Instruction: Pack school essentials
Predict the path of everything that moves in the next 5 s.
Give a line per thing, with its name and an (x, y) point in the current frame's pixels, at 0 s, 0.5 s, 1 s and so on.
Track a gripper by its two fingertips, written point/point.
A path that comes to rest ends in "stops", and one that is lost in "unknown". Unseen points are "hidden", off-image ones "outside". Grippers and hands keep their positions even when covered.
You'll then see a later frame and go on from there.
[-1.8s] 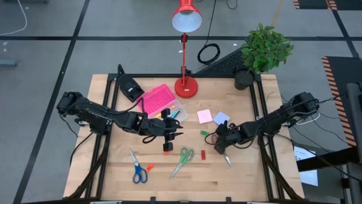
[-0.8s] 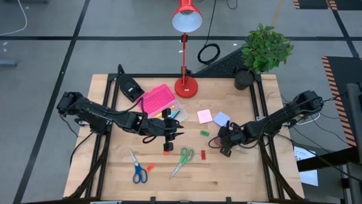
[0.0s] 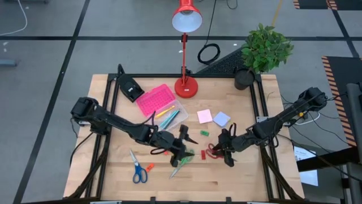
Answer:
red-handled scissors: (218, 153) (215, 155) (213, 156) (213, 156) (213, 156) (212, 156) (208, 151) (196, 140) (178, 127) (165, 117) (163, 114)
robot's left gripper: (198, 145)/(195, 156) (203, 153)/(199, 161) (205, 153)/(202, 161) (208, 154)/(205, 160) (207, 156)/(206, 157) (206, 157)/(206, 158) (206, 155)/(205, 155) (191, 138)/(191, 139) (174, 124)/(174, 125) (162, 119)/(162, 120) (160, 115)/(160, 116)
robot's right gripper: (212, 154)/(212, 151) (210, 158)/(209, 155) (210, 158)/(209, 155) (209, 158)/(209, 155) (209, 158)/(208, 155) (208, 158)/(206, 148) (215, 150)/(213, 139) (221, 150)/(220, 139) stops

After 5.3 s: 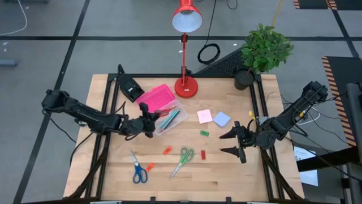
red-handled scissors: (163, 113) (164, 116) (165, 119) stops
robot's left gripper: (161, 114)/(161, 115) (162, 116)/(162, 118) (162, 117)/(162, 122) (162, 119)/(163, 123) (166, 118)/(167, 122) (167, 123)/(168, 127) stops
robot's right gripper: (221, 149)/(220, 138) (221, 149)/(220, 138) (221, 149)/(220, 138) (221, 149)/(220, 138) (218, 149)/(218, 138) (202, 157)/(201, 146) (192, 164)/(190, 158) (191, 161)/(189, 156) (192, 161)/(191, 159) (192, 162)/(191, 161) (195, 161)/(195, 160)

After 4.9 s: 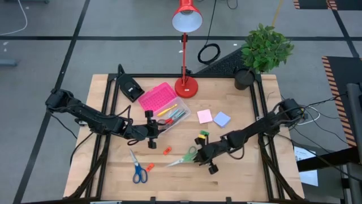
green-handled scissors: (187, 157) (193, 152) (201, 147) (205, 143) (208, 140) (210, 139) (209, 137) (208, 137) (208, 136) (207, 136) (196, 124)
robot's left gripper: (166, 125)/(166, 129) (169, 124)/(170, 128) (173, 123)/(174, 128) (186, 134)/(186, 140) (203, 136)/(205, 145) (206, 135)/(208, 145) (208, 133)/(210, 143) (211, 133)/(212, 143) (212, 134)/(213, 140) (211, 136)/(212, 141) (196, 126)/(197, 130)
robot's right gripper: (194, 162)/(193, 161) (201, 158)/(200, 158) (208, 153)/(207, 152) (212, 150)/(211, 148) (215, 148)/(214, 147) (213, 146)/(213, 145) (213, 146)/(213, 145) (213, 145)/(212, 144) (212, 145)/(212, 144) (212, 147)/(211, 142) (212, 146)/(210, 137)

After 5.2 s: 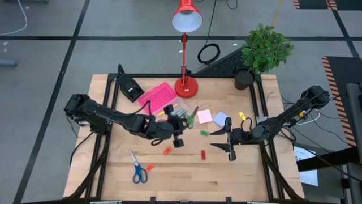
green-handled scissors: (191, 118) (178, 108) (170, 108) (170, 112) (169, 115) (168, 117) stops
robot's left gripper: (189, 119)/(190, 123) (170, 107)/(172, 110) (165, 114)/(166, 117) (164, 118)/(165, 121) (163, 118)/(164, 121) (163, 119)/(164, 121) (161, 119)/(162, 123) (161, 119)/(163, 124) (163, 127)/(165, 133) (149, 159)/(152, 166) (137, 177)/(142, 181)

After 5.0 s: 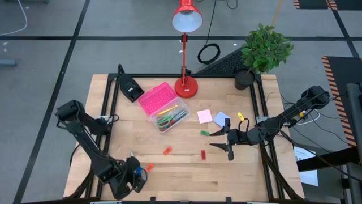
blue-handled scissors: (139, 170) (139, 170) (138, 168) (134, 165) (133, 166) (132, 166) (132, 165) (132, 165) (132, 165) (133, 164) (136, 160)
robot's left gripper: (137, 177)/(142, 181) (137, 178)/(142, 181) (136, 174)/(140, 178) (132, 171)/(137, 175) (132, 172)/(138, 174) (130, 173)/(135, 176) (126, 172)/(132, 175) (126, 173)/(131, 176) (126, 173)/(132, 176) (128, 172)/(131, 174) (128, 171)/(131, 173)

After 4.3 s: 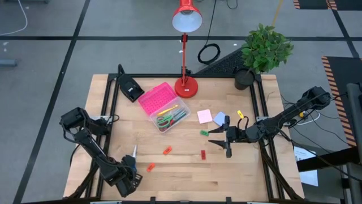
blue-handled scissors: (132, 165) (135, 162) (137, 158) (145, 148) (158, 130) (165, 120) (166, 116) (169, 115) stops
robot's left gripper: (128, 173)/(131, 174) (128, 172)/(131, 174) (131, 168)/(133, 170) (141, 155)/(143, 158) (151, 137)/(153, 139) (157, 126)/(158, 129) (159, 121)/(160, 124) (163, 119)/(164, 122) stops

